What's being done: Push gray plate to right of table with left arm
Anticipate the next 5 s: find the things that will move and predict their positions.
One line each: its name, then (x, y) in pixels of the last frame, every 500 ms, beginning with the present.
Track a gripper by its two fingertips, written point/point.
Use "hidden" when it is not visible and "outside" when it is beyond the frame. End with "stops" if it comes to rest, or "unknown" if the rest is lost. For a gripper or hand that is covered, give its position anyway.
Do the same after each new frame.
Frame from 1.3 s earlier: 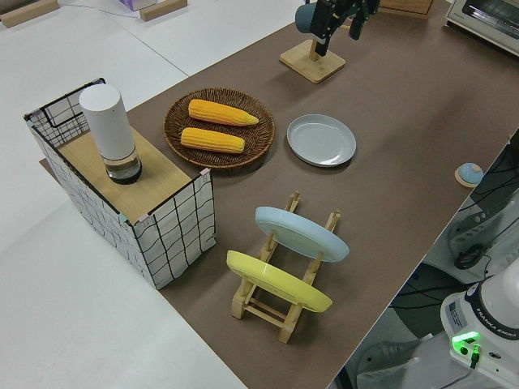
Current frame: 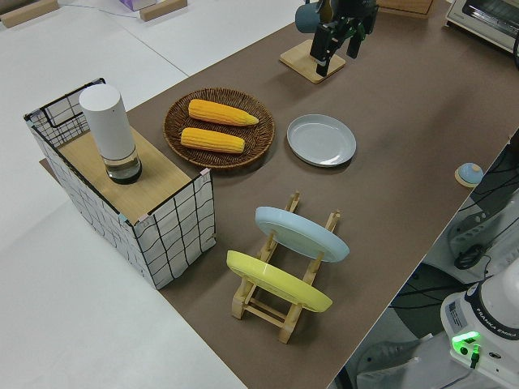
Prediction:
gray plate: (321, 140) (321, 140) (321, 140) (321, 140) (321, 140) (326, 139) (332, 138) (362, 121) (391, 104) (416, 89) (422, 85)
black robot gripper: (322, 75)/(351, 57) (311, 107)/(338, 88) (301, 138)/(326, 119) (295, 160)/(318, 142) (298, 168)/(314, 155) (304, 164)/(314, 156) (311, 159)/(315, 155) (346, 141)/(349, 137) (381, 123)/(384, 118) (410, 108)/(413, 103) (414, 106)/(420, 98)

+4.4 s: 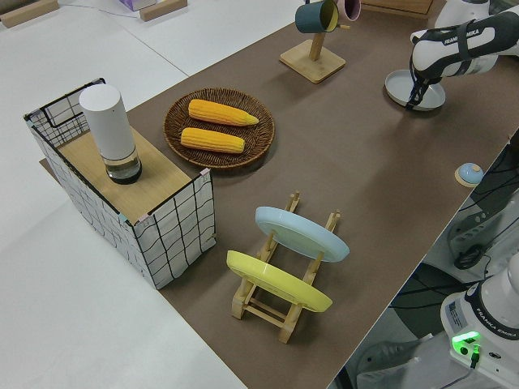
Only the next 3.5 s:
gray plate: (415, 90) (421, 86) (426, 82) (431, 78) stops
black robot gripper: (409, 109)/(412, 104) (413, 106)/(419, 99) (418, 104)/(426, 94) (421, 102)/(431, 89) (394, 93)/(408, 79) (367, 85)/(385, 69) (338, 77)/(363, 60) (308, 68)/(340, 52)

